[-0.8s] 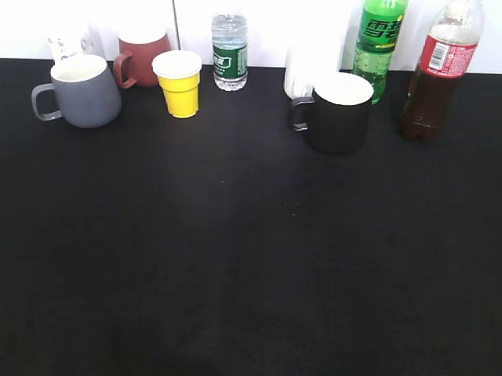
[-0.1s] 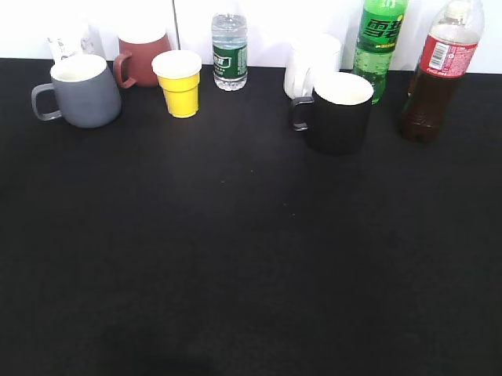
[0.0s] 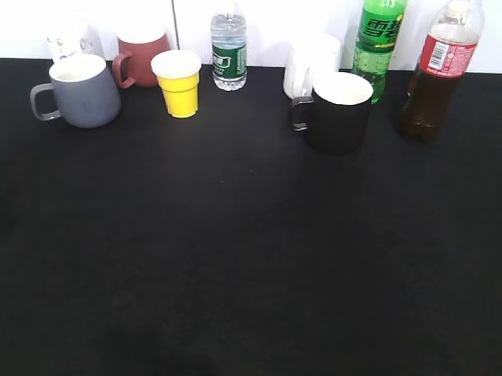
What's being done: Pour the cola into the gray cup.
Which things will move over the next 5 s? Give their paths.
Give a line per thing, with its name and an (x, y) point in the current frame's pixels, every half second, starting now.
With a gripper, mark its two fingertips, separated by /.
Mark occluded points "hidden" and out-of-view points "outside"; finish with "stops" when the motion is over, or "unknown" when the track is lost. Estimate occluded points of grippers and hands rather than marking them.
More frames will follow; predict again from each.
gray mug: (81, 92) (81, 92) (74, 87) (87, 118) (103, 148) (105, 149) (109, 153) (123, 170) (138, 186) (145, 198) (146, 200)
cola bottle with red label: (441, 69) (441, 69) (441, 69) (441, 69) (442, 70) (443, 72) (432, 74) (354, 80) (276, 85) (245, 85) (245, 83)
robot's left gripper: outside outside/(36, 113) (48, 95)/(54, 95) (53, 117)/(58, 118) (61, 130)/(67, 132) (61, 130)/(67, 131) (72, 133)/(77, 134) (108, 142)/(112, 145) (110, 149)/(115, 152) (118, 156)/(122, 160) (118, 158)/(122, 161)
robot's right gripper: outside outside outside outside (469, 94)/outside (409, 85)/(452, 84) (414, 79)/(442, 72) (251, 83)/(271, 53) (262, 75)/(266, 41) (263, 66)/(263, 32) (263, 64)/(263, 31)

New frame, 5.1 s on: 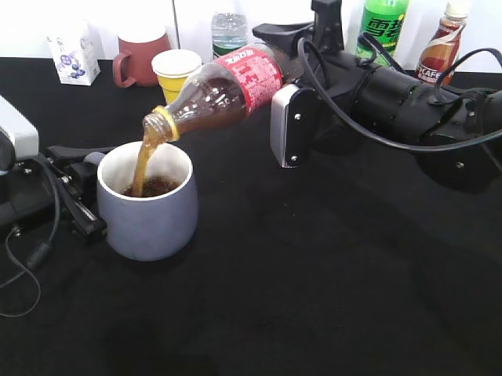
gray mug: (146, 201) (139, 177) (102, 138) (79, 101) (76, 91) stops
cola bottle with red label: (245, 82) (249, 72) (366, 57) (439, 58) (463, 58) (477, 52) (431, 66) stops
robot's left gripper: (118, 158)/(122, 161) (111, 138)/(115, 141) (76, 119)/(81, 121) (28, 91)/(34, 92) (38, 86)/(55, 87) outside (12, 94)/(43, 100) outside/(12, 141) outside outside outside
robot's right gripper: (263, 63)/(263, 30) (260, 67)/(266, 32) (309, 50)/(338, 39) (418, 76)/(452, 73) (424, 71)/(460, 67) (457, 59)/(490, 59) (399, 81)/(431, 78) (456, 123)/outside outside stops

